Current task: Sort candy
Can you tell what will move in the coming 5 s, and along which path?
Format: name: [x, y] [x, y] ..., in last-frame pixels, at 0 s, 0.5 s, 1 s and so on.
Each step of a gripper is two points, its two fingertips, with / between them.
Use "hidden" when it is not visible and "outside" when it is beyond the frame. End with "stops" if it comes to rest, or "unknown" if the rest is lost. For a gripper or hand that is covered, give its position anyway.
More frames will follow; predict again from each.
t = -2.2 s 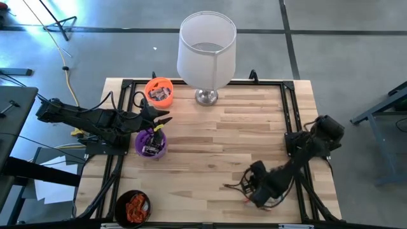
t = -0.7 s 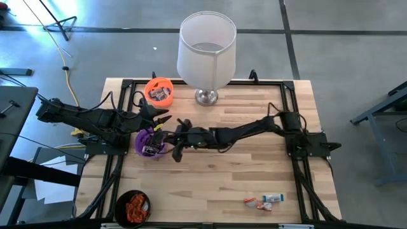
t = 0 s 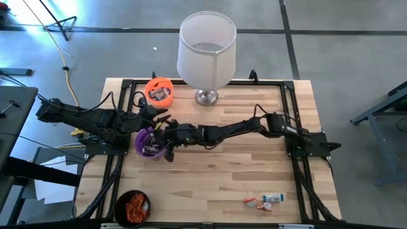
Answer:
purple bucket: [151, 144] [151, 143] [154, 142] [161, 139] stops
robot's right gripper: [154, 142]/[155, 140] [154, 140]/[156, 134] [162, 148]/[163, 141] [170, 150]/[171, 143] [170, 150]/[171, 143] [200, 143]/[202, 135] [245, 177]/[249, 171] [256, 210]/[255, 201] [252, 205]/[251, 197] [250, 204]/[250, 198] [245, 196]/[245, 195]

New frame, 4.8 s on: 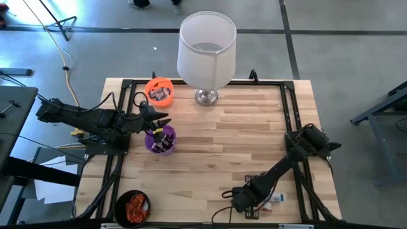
orange and white wrapped candy: hidden hidden hidden hidden [196, 163] [198, 161] [200, 158] [198, 153] [196, 140] [194, 141] [192, 142]
robot's left gripper: [169, 115]/[171, 119] [170, 122]/[172, 126] [170, 122]/[172, 126] [170, 123]/[172, 127] [170, 122]/[172, 126] [170, 122]/[172, 126] [170, 122]/[172, 126] [177, 128]/[178, 133] [190, 135]/[191, 140] [190, 136]/[191, 142] [192, 139]/[192, 143]
robot's right gripper: [248, 199]/[248, 198] [236, 188]/[236, 187] [223, 169]/[223, 169] [206, 161]/[206, 161] [197, 162]/[197, 162] [198, 162]/[198, 161] [203, 157]/[203, 157] [200, 152]/[200, 152] [198, 137]/[198, 137] [192, 140]/[192, 140] [191, 139]/[191, 139]

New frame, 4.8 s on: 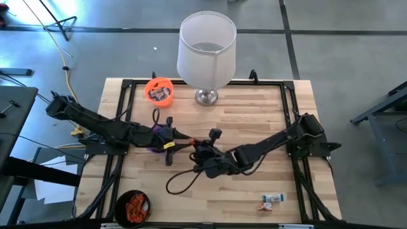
orange and white wrapped candy: [192, 142] [191, 142] [191, 140] [172, 163] [152, 187] [136, 203] [137, 208] stops
robot's left gripper: [192, 139]/[192, 144] [192, 141]/[192, 142] [192, 140]/[192, 140] [178, 138]/[178, 138] [155, 180]/[155, 180] [135, 198]/[135, 198] [127, 206]/[129, 208] [164, 182]/[165, 185] [184, 169]/[184, 173] [189, 158]/[190, 162] [191, 156]/[192, 160]
robot's right gripper: [191, 139]/[192, 139] [191, 140]/[191, 139] [190, 143]/[193, 137] [207, 151]/[211, 142] [227, 156]/[232, 149] [229, 153]/[235, 145] [231, 152]/[236, 145] [246, 160]/[252, 153] [280, 186]/[284, 179] [278, 198]/[279, 189] [272, 203]/[274, 195]

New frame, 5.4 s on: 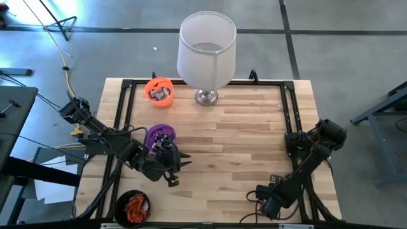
blue and white wrapped candy: hidden hidden hidden hidden hidden [211, 151] [209, 151] [209, 149] [209, 148] [209, 147] [204, 138]
robot's left gripper: [191, 157]/[192, 161] [191, 158]/[191, 162] [187, 150]/[188, 153] [187, 145]/[188, 149] [200, 147]/[201, 151] [204, 146]/[205, 150] [207, 150]/[207, 154] [208, 147]/[208, 151] [208, 148]/[208, 149] [208, 148]/[208, 148] [204, 139]/[204, 139]
robot's right gripper: [271, 204]/[272, 196] [270, 197]/[270, 196] [263, 182]/[264, 181] [248, 163]/[248, 163] [217, 147]/[217, 147] [212, 146]/[212, 146] [207, 145]/[207, 145] [207, 142]/[207, 142] [206, 143]/[206, 143] [205, 145]/[207, 140] [208, 155]/[211, 143]

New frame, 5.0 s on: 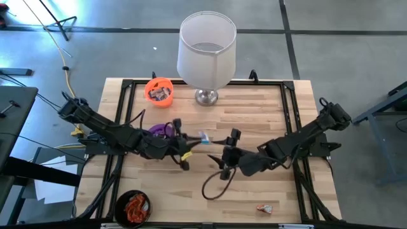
blue and white wrapped candy: [204, 138] [167, 108] hidden hidden hidden hidden [158, 93] stops
robot's left gripper: [204, 139]/[204, 139] [169, 110]/[169, 110] [143, 80]/[143, 80] [152, 77]/[152, 77] [158, 83]/[158, 83] [159, 88]/[161, 90] [174, 136]/[174, 138] [178, 167]/[177, 171] [176, 171]/[175, 174] [176, 170]/[175, 173] [173, 171]/[172, 174]
robot's right gripper: [208, 155]/[211, 143] [216, 161]/[219, 149] [216, 159]/[220, 148] [216, 157]/[219, 146] [217, 156]/[221, 146] [219, 160]/[222, 150] [241, 182]/[247, 175] [260, 210]/[267, 203] [263, 215]/[269, 206] [263, 215]/[267, 206] [261, 206]/[262, 205]

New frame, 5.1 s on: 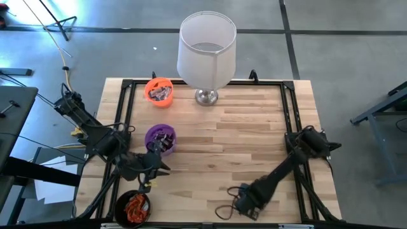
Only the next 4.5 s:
orange and white wrapped candy: hidden hidden [192, 164] [187, 165] [185, 164] [183, 163] stops
robot's left gripper: [171, 170]/[170, 174] [168, 171]/[168, 174] [170, 165]/[170, 168] [178, 159]/[178, 163] [180, 159]/[180, 162] [182, 160]/[182, 165] [185, 154]/[185, 161] [184, 148]/[184, 155] [185, 153]/[185, 161] [185, 158]/[185, 159]
robot's right gripper: [257, 201]/[257, 201] [229, 171]/[229, 171] [190, 165]/[190, 165] [186, 159]/[186, 159] [182, 159]/[182, 159] stops

